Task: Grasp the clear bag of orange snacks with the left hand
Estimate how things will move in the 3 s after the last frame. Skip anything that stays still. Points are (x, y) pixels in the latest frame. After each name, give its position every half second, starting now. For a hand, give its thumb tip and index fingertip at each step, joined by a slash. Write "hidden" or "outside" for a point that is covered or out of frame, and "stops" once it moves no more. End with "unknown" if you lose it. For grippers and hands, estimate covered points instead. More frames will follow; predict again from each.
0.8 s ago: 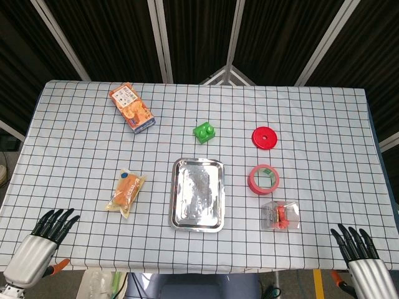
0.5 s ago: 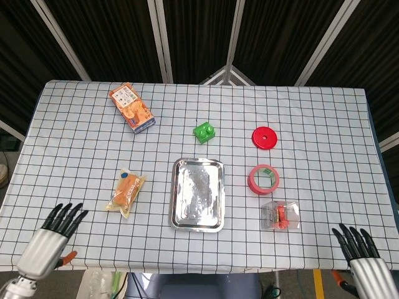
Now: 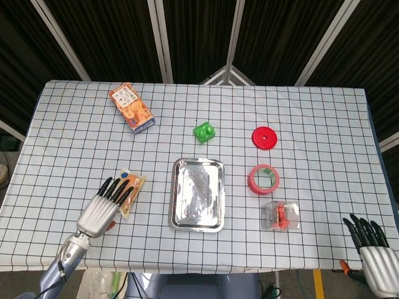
clear bag of orange snacks: (126, 192) (126, 192) (125, 193) (123, 201) (129, 204) (158, 198) (188, 194)
left robot hand: (115, 222)/(133, 187) (123, 215)/(139, 183) (130, 209)/(142, 181) (124, 218)/(139, 189) (127, 222)/(143, 192) (155, 216)/(172, 188) (183, 211)/(202, 184)
right robot hand: (341, 261)/(343, 219) (346, 258)/(350, 216) (350, 255)/(356, 213) (349, 255)/(355, 213) (348, 254)/(354, 212) (351, 253)/(358, 211) (355, 251)/(364, 209)

